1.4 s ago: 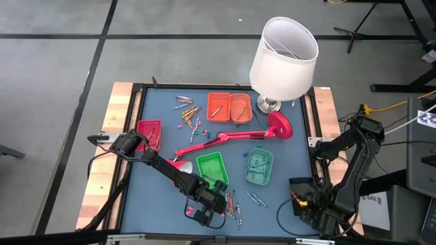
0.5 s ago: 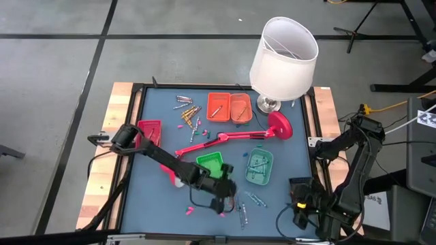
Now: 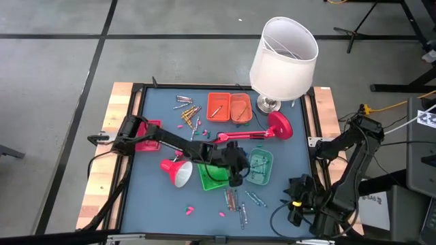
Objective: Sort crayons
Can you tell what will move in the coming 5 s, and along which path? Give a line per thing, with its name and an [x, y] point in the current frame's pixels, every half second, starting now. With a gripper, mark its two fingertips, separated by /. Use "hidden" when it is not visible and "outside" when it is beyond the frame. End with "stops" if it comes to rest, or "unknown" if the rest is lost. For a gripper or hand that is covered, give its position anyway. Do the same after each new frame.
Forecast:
teal crayon: [259, 199] [259, 199] [259, 199] [259, 199] [259, 199] [259, 199] [259, 200] [259, 200] [259, 199] [256, 193] [251, 177]
robot's left gripper: [249, 166]/[250, 167] [250, 163]/[250, 166] [250, 166]/[250, 170] [249, 172]/[249, 176] [245, 190]/[244, 195] [239, 202]/[238, 207] [231, 206]/[230, 210] [227, 206]/[225, 210] stops
robot's right gripper: [280, 201]/[283, 193] [265, 205]/[268, 196] [261, 212]/[263, 204] [262, 210]/[264, 202] [263, 209]/[265, 201] [263, 209]/[266, 201] [264, 206]/[265, 203] [264, 204]/[264, 204] [268, 202]/[268, 201] [268, 182]/[268, 181] [266, 172]/[267, 172]

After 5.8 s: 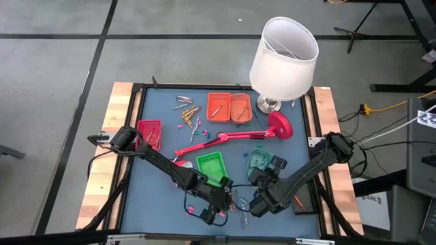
teal crayon: [236, 198] [236, 198] hidden hidden hidden hidden hidden hidden hidden [258, 164] [258, 164]
robot's left gripper: [231, 206]/[229, 209] [232, 203]/[230, 206] [228, 198]/[225, 201] [229, 199]/[226, 201] [227, 194]/[225, 197] [226, 196]/[224, 197] [225, 197]/[225, 197] [242, 198]/[241, 199] [261, 170]/[261, 170] [260, 164]/[259, 168] [231, 172]/[229, 176]
robot's right gripper: [265, 171]/[265, 171] [270, 177]/[271, 177] [270, 184]/[271, 183] [270, 184]/[271, 183] [270, 184]/[270, 183] [269, 185]/[269, 184] [269, 187]/[269, 186] [276, 198]/[276, 198] [276, 211]/[276, 210] [274, 215]/[274, 214] [272, 216]/[272, 215]

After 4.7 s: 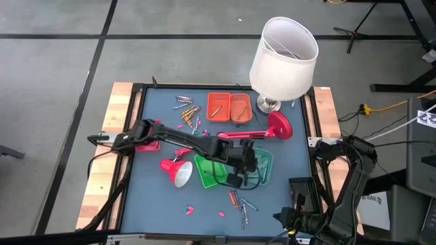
robot's left gripper: [252, 164]/[251, 168] [219, 179]/[217, 183] [196, 195]/[195, 199] stops
robot's right gripper: [274, 216]/[274, 216] [265, 221]/[266, 216] [247, 224]/[250, 216] [244, 226]/[247, 219] [244, 224]/[248, 218] [248, 219]/[252, 213] [248, 217]/[252, 211] [248, 212]/[250, 210] stops

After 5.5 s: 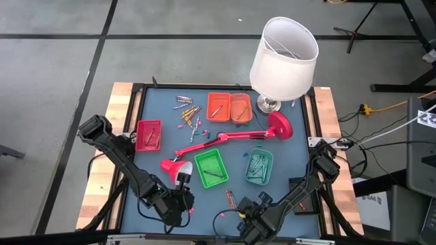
teal crayon with pale wrapper: hidden [238, 199] [229, 198] [225, 198] [224, 202] [221, 205] [218, 204] stops
robot's left gripper: [195, 197]/[194, 201] [207, 188]/[206, 192] [217, 195]/[216, 199] [218, 197]/[216, 201] [215, 201]/[213, 205] [215, 202]/[213, 206] [215, 202]/[213, 206] [215, 202]/[214, 205] [215, 201]/[214, 201] stops
robot's right gripper: [248, 210]/[248, 209] [243, 201]/[243, 200] [230, 197]/[230, 196] [225, 196]/[225, 196] [226, 204]/[226, 203] [223, 205]/[224, 204] [219, 204]/[219, 203] stops

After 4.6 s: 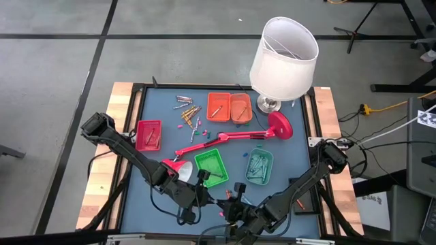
teal crayon with pale wrapper: [216, 201] [216, 201] [216, 201] [216, 201] [217, 202] [229, 194] [240, 186] hidden hidden hidden hidden
robot's left gripper: [214, 201]/[214, 201] [215, 200]/[214, 202] [215, 197]/[212, 203] [214, 201]/[213, 201] [214, 201]/[213, 201] [214, 197]/[213, 197] [221, 141]/[221, 141] [214, 102]/[215, 102] [212, 98]/[213, 101] [191, 95]/[192, 98] [179, 104]/[180, 106]
robot's right gripper: [217, 201]/[217, 201] [217, 201]/[217, 201] [217, 201]/[217, 201] [217, 201]/[217, 201] [217, 201]/[217, 201] [220, 201]/[222, 195] [246, 174]/[248, 167] [253, 168]/[255, 162] stops

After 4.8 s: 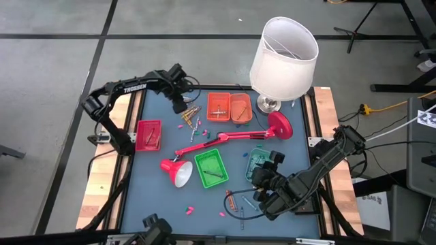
robot's left gripper: [182, 100]/[183, 102] [178, 105]/[179, 107] [179, 106]/[180, 108] [180, 107]/[180, 107] [180, 101]/[180, 102] [209, 105]/[209, 105] [215, 105]/[215, 106] stops
robot's right gripper: [253, 170]/[256, 164] [253, 170]/[256, 164] [253, 170]/[256, 164] [256, 170]/[258, 164] [261, 170]/[264, 164] [259, 175]/[262, 170] [251, 195]/[254, 189] [248, 205]/[250, 199] stops

